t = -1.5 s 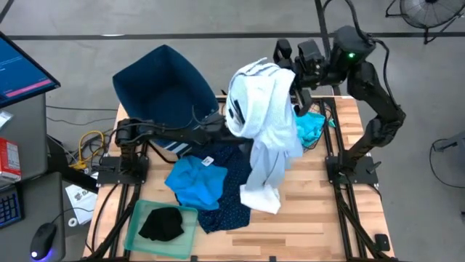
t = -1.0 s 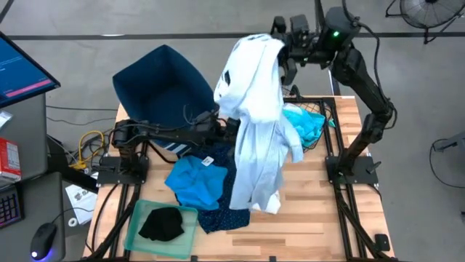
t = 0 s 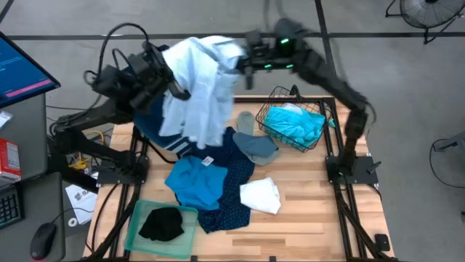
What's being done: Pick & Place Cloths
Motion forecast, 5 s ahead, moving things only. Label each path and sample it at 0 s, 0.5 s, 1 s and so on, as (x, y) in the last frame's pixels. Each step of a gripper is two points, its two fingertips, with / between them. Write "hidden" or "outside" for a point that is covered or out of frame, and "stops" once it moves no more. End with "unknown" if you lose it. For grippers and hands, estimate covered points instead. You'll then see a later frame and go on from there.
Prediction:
light blue shirt: (201, 86) (195, 92) (189, 98) (183, 106) (182, 117) stops
bright blue cloth: (196, 183) (196, 183) (196, 183) (196, 183) (196, 183) (196, 183) (196, 183) (196, 183) (196, 183) (202, 180) (212, 165)
robot's left gripper: (191, 43)/(191, 43) (168, 34)/(168, 34) (176, 66)/(176, 66) (175, 79)/(181, 87) (170, 97)/(179, 107) (191, 114)/(191, 128) (220, 167)/(225, 179) (224, 168)/(229, 179) (217, 172)/(220, 179) (227, 161)/(227, 161) (214, 136)/(214, 136)
robot's right gripper: (220, 60)/(220, 60) (186, 66)/(186, 66) (200, 91)/(201, 88) (199, 107)/(200, 89) (220, 109)/(220, 90) (272, 104)/(274, 84) (299, 114)/(301, 95) (297, 115)/(299, 97) (297, 116)/(298, 97) (297, 117)/(297, 101) (274, 135)/(271, 117)

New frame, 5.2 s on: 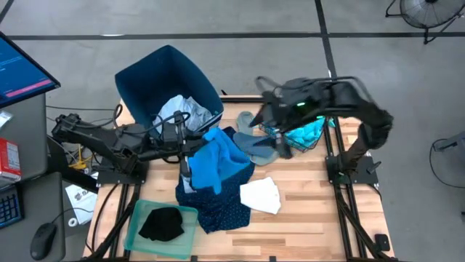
bright blue cloth: (216, 159) (216, 151) (215, 142) (214, 141) (213, 144) (218, 135) (253, 104) (296, 75) (298, 87) (295, 104) (291, 116)
robot's left gripper: (214, 135)/(214, 135) (213, 129)/(213, 129) (211, 122)/(211, 122) (212, 124)/(212, 124) (212, 120)/(212, 120) (210, 117)/(210, 117) (208, 113)/(213, 122) (203, 105)/(210, 116) (204, 110)/(210, 120) stops
robot's right gripper: (253, 144)/(249, 126) (221, 161)/(215, 138) (220, 148)/(219, 124) (224, 132)/(225, 106) (208, 152)/(207, 128) (207, 134)/(207, 133) (255, 78)/(255, 77) (294, 59)/(294, 59) (297, 66)/(297, 66) (296, 98)/(296, 98) (295, 118)/(296, 118)

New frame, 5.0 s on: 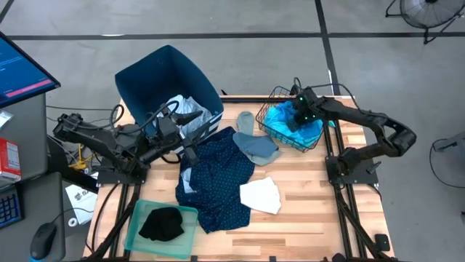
white cloth: (261, 195) (261, 195) (261, 195) (261, 195) (261, 195) (261, 195) (262, 193) (261, 168) (253, 132) (248, 126) (251, 125)
robot's left gripper: (204, 112)/(210, 121) (201, 108)/(209, 120) (207, 117)/(215, 132) (247, 162)/(251, 176) (264, 169)/(267, 182) (266, 178)/(268, 191) (261, 185)/(262, 188) (268, 165)/(268, 165) (245, 122)/(245, 123) stops
robot's right gripper: (295, 118)/(296, 118) (294, 119)/(298, 116) (292, 103)/(303, 94) (300, 102)/(310, 94) (301, 115)/(311, 105) (301, 116)/(310, 106) (302, 117)/(311, 107) (296, 127)/(301, 115) (273, 133)/(276, 118) (246, 136)/(249, 120) (244, 128)/(245, 127)

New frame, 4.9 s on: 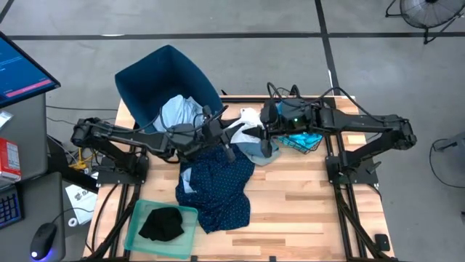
white cloth: (247, 127) (268, 116) (284, 109) (286, 113) (286, 113) (286, 119) stops
robot's left gripper: (244, 121)/(244, 122) (238, 118)/(244, 129) (236, 117)/(243, 128) (235, 115)/(243, 128) (235, 116)/(243, 128) (235, 117)/(243, 128) (236, 118)/(243, 130) (232, 153)/(236, 167) (239, 165)/(243, 178) (240, 171)/(243, 184) (237, 175)/(241, 186)
robot's right gripper: (243, 131)/(243, 129) (282, 102)/(283, 101) (292, 115)/(292, 114) (292, 120)/(298, 112) (293, 104)/(300, 96) (293, 119)/(293, 119) (296, 124)/(296, 124) (288, 110)/(291, 106) (285, 113)/(290, 103) (291, 116)/(295, 107) (295, 119)/(299, 110)

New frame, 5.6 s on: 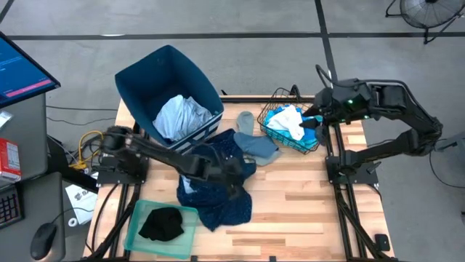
navy dotted shirt: (219, 181) (227, 179) (225, 174) (223, 171) (235, 134) (232, 99) (220, 102) (207, 113) (195, 124) stops
robot's left gripper: (241, 175)/(241, 175) (229, 155)/(229, 155) (224, 141)/(224, 141) (219, 131)/(219, 131) (213, 135)/(213, 138) (203, 115)/(206, 119) (179, 101)/(187, 106) (163, 89)/(176, 97) (155, 83)/(171, 93) (214, 107)/(221, 122) (228, 120)/(228, 131)
robot's right gripper: (299, 124)/(301, 116) (283, 145)/(282, 129) (233, 172)/(230, 151) (212, 168)/(211, 161) (232, 98)/(232, 97) (237, 34)/(237, 33) (195, 49)/(195, 49) (188, 83)/(189, 81) (206, 83)/(207, 62) (252, 77)/(254, 53) (267, 85)/(268, 63)

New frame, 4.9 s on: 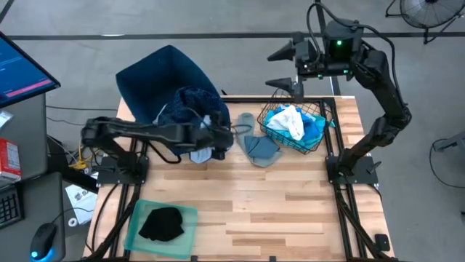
navy dotted shirt: (195, 124) (189, 122) (185, 121) (182, 121) (182, 121) (182, 121) (182, 120) (181, 117) stops
robot's left gripper: (232, 123)/(232, 136) (220, 114)/(219, 120) (175, 72)/(175, 72) (173, 85)/(173, 85) (189, 99)/(192, 104) (197, 117)/(203, 128) (187, 111)/(188, 111) (178, 108)/(178, 108) (183, 105)/(183, 106) (156, 77)/(162, 81) (176, 100)/(182, 108)
robot's right gripper: (265, 82)/(267, 60) (268, 86)/(269, 65) (268, 85)/(269, 66) (269, 88)/(270, 70) (269, 92)/(271, 75) (266, 93)/(268, 77) (266, 95)/(267, 78) (259, 99)/(261, 83) (251, 106)/(253, 91) (256, 112)/(260, 98) (253, 124)/(257, 109)

